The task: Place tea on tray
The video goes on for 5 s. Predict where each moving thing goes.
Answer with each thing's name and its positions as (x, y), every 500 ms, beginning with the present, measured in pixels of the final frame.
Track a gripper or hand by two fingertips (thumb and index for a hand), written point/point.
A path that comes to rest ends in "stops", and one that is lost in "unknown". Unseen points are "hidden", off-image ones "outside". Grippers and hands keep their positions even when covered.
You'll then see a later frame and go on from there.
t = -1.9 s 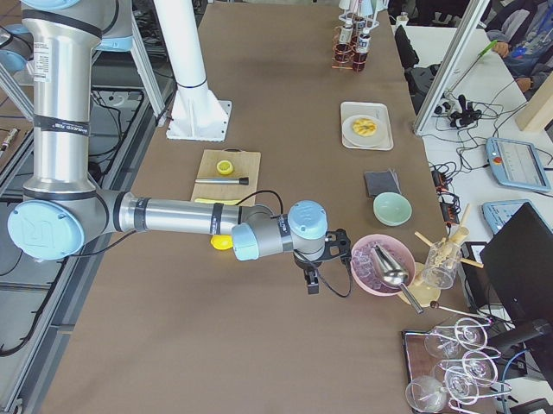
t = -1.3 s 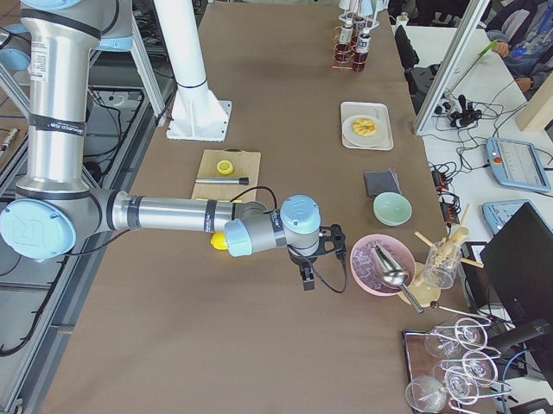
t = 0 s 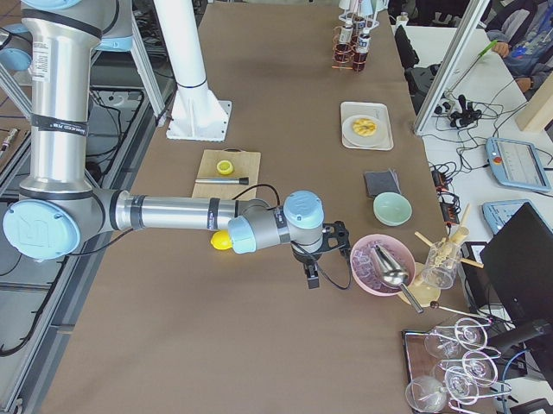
robot's left gripper: outside/(311, 3) outside/(310, 2) outside/(312, 1) outside (329, 5)/(326, 14) (336, 8)/(333, 16) (340, 17)/(337, 26) (345, 17)/(343, 26) (349, 20)/(347, 28) (350, 23)/(349, 28) (352, 21)/(352, 25)

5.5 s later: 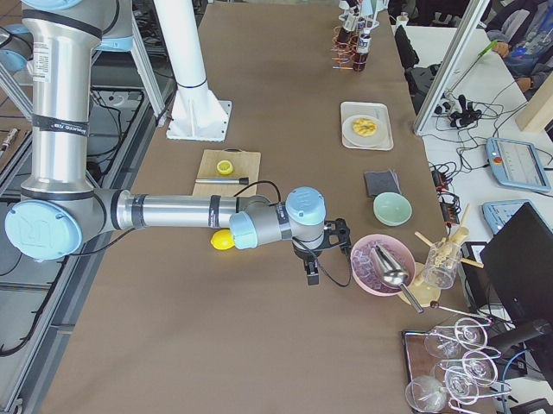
tea bottle with white cap: (347, 29) (343, 22) (339, 14) (334, 24) (322, 47) (306, 71) (289, 95) (280, 103) stops
robot's left gripper: (358, 11)/(357, 15) outside outside (343, 2)/(343, 5) (322, 40)/(322, 44) (299, 71)/(298, 75) (288, 82)/(286, 87) (284, 85)/(282, 90) (284, 79)/(281, 90) (300, 60)/(296, 72) (321, 40)/(315, 50)
robot's right gripper: (307, 251)/(312, 279) (307, 251)/(312, 279) (307, 251)/(312, 279) (306, 251)/(311, 280) (304, 252)/(309, 281) (303, 252)/(308, 280) (303, 251)/(308, 280) (303, 249)/(308, 277) (309, 236)/(314, 264) (316, 185)/(317, 211) (298, 127)/(293, 150)

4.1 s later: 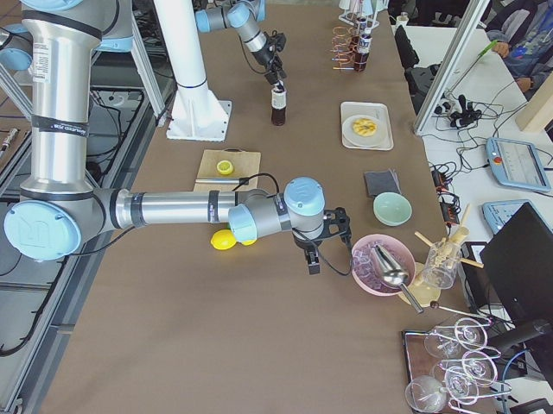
tea bottle with white cap: (278, 104) (278, 104) (278, 104) (278, 104) (278, 104) (278, 104) (278, 104) (300, 100) (324, 96) (346, 93) (354, 94)
robot's left gripper: (286, 75)/(282, 86) (307, 53)/(302, 65) (325, 35)/(319, 46) (333, 21)/(326, 32) (330, 12)/(322, 22) stops
robot's right gripper: (311, 225)/(316, 252) (314, 168)/(313, 194) (290, 117)/(284, 138) (276, 91)/(270, 108) (275, 77)/(271, 92) (276, 77)/(275, 91) (278, 79)/(277, 91) (283, 81)/(283, 85) (313, 72)/(314, 76) (350, 70)/(350, 75) (366, 72)/(366, 76)

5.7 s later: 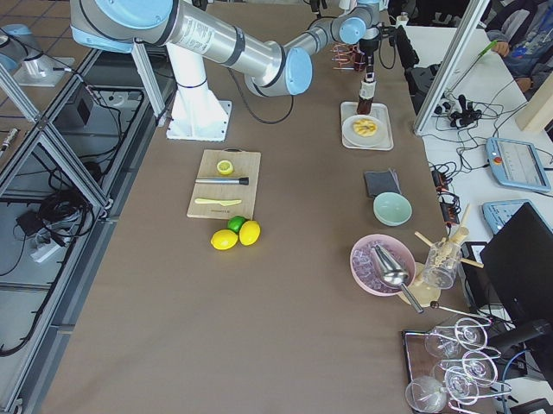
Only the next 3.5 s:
human hand on the left: (495, 47)/(500, 56) (495, 43)/(495, 51) (494, 40)/(490, 45) stops
robot's left gripper: (326, 11)/(320, 20) (325, 11)/(320, 20) (325, 11)/(319, 20) (322, 2)/(317, 10) outside stops
robot's right gripper: (369, 73)/(369, 78) (368, 71)/(368, 79) (372, 67)/(372, 81) (382, 100)/(387, 116) (391, 165)/(401, 186) (374, 239)/(385, 267) (348, 253)/(358, 282) (332, 272)/(339, 304)

